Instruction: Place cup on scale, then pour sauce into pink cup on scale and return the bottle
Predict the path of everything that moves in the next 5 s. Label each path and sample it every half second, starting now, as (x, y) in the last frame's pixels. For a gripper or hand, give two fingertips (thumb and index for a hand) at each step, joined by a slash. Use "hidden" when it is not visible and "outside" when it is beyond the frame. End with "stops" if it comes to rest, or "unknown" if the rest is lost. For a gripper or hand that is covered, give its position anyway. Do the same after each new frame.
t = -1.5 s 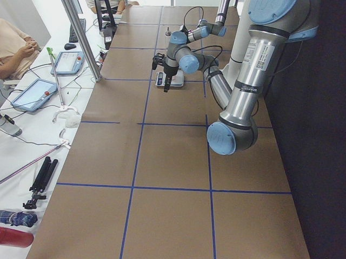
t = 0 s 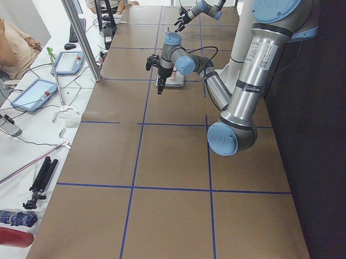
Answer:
robot's left gripper: (159, 94)/(161, 88) (141, 104)/(144, 97) (110, 143)/(117, 133) (112, 153)/(118, 141) (135, 165)/(143, 147) (137, 172)/(145, 154) (135, 176)/(144, 158) (147, 187)/(153, 168) (148, 185)/(154, 166) (149, 181)/(154, 162) (147, 181)/(150, 162)
robot's right gripper: (176, 31)/(175, 25) (163, 14)/(162, 8) (160, 1)/outside (168, 1)/outside (170, 2)/outside (169, 5)/(166, 1) stops

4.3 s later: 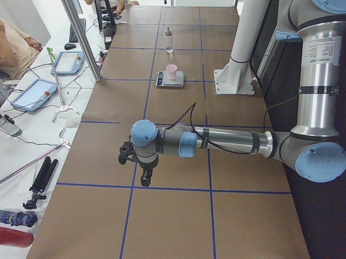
seated person's hand: (37, 44)/(41, 49) (36, 43)/(39, 47) (34, 43)/(38, 46) (33, 42)/(38, 45) (33, 42)/(38, 45) (33, 42)/(37, 44) (30, 38)/(35, 42) (27, 37)/(32, 41) stops
robot's left gripper: (148, 183)/(154, 164) (149, 181)/(152, 162) (145, 181)/(148, 162) (143, 180)/(146, 162) (142, 180)/(146, 161) (142, 179)/(146, 161) (142, 179)/(146, 160) (142, 179)/(146, 160) (141, 178)/(145, 160) (140, 177)/(144, 158) (139, 176)/(143, 157)

